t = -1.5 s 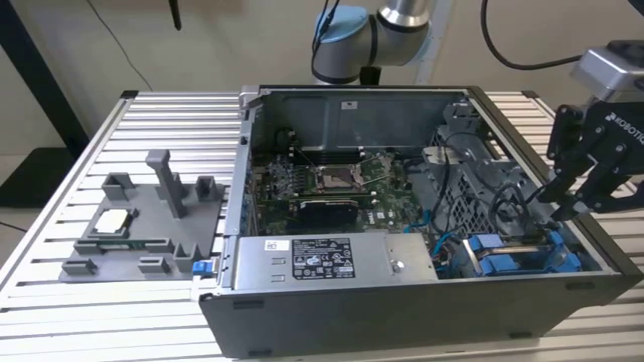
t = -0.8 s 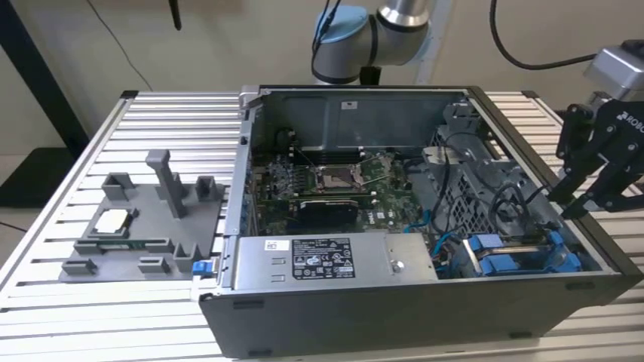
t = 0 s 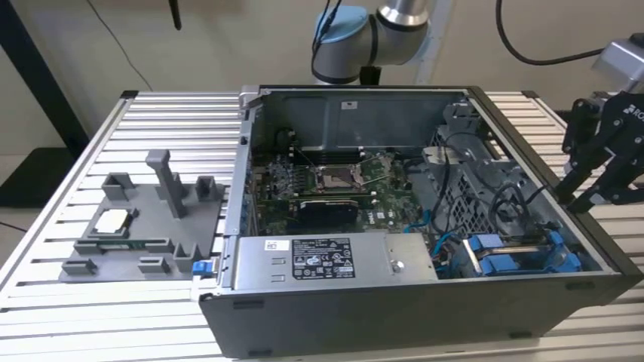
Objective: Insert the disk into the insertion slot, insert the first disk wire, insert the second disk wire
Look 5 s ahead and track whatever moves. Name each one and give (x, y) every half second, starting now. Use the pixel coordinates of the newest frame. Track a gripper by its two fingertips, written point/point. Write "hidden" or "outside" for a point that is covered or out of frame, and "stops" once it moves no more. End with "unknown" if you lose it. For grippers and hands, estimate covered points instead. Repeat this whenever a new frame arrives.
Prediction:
gripper: (562, 194)/(576, 210) (560, 187)/(574, 202) (561, 182)/(574, 197) (562, 182)/(576, 197) (561, 185)/(575, 200) (563, 189)/(571, 198) (563, 189)/(571, 198) (564, 189)/(572, 198) (565, 191)/(571, 198) (564, 193)/(567, 196) (562, 193)/(564, 197)

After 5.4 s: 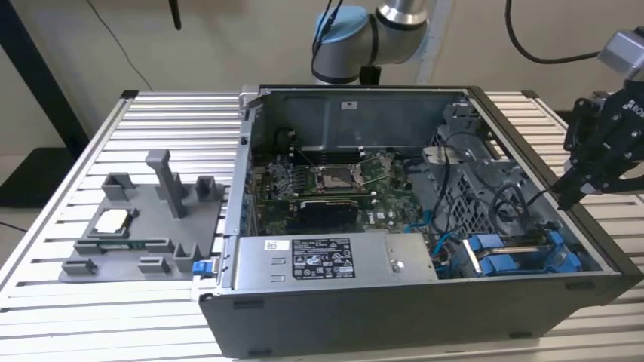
gripper: (561, 193)/(566, 199) (563, 194)/(570, 203) (568, 197)/(575, 206) (565, 200)/(572, 209) (567, 199)/(573, 209) (573, 199)/(580, 208) (573, 199)/(580, 208) (572, 199)/(579, 208) (564, 191)/(570, 200) stops

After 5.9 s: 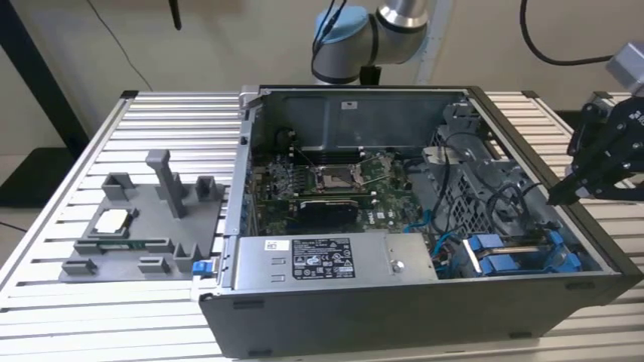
black disk wire: (514, 199) (512, 198) (509, 196) (505, 194) (501, 192) (498, 191) (495, 190) (492, 189) stops
gripper: (559, 196)/(561, 200) (556, 194)/(558, 198) (553, 191)/(556, 195) (547, 189)/(550, 194) (535, 189)/(538, 194) (519, 190)/(521, 194) stops

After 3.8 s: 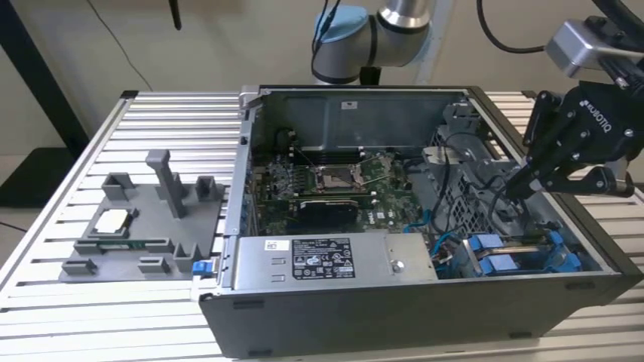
gripper: (515, 189)/(517, 193) (515, 188)/(517, 193) (515, 188)/(517, 192) (514, 189)/(516, 194) (513, 193)/(515, 198) (514, 197)/(517, 202) (516, 203)/(519, 207) (518, 207)/(521, 211) stops

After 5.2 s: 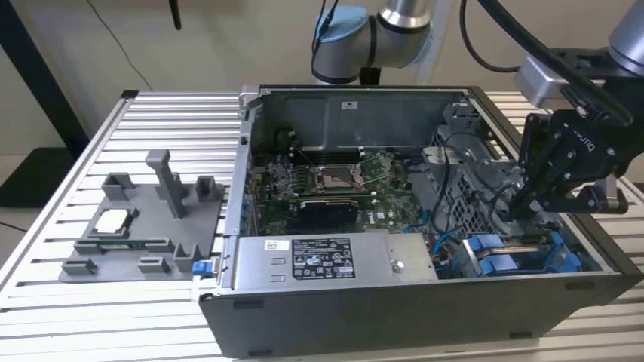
gripper: (519, 210)/(521, 214) (518, 211)/(520, 216) (518, 214)/(520, 218) (519, 217)/(522, 222) (523, 221)/(525, 225) (523, 224)/(526, 228) (523, 225)/(525, 229) stops

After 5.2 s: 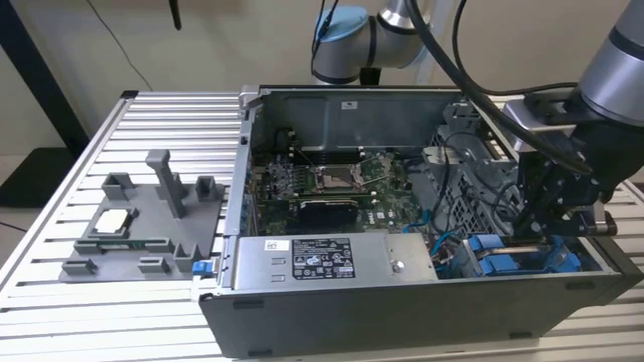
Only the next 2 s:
gripper: (523, 229)/(526, 233) (522, 232)/(525, 236) (521, 228)/(526, 238) (527, 220)/(532, 230) (529, 216)/(535, 226)

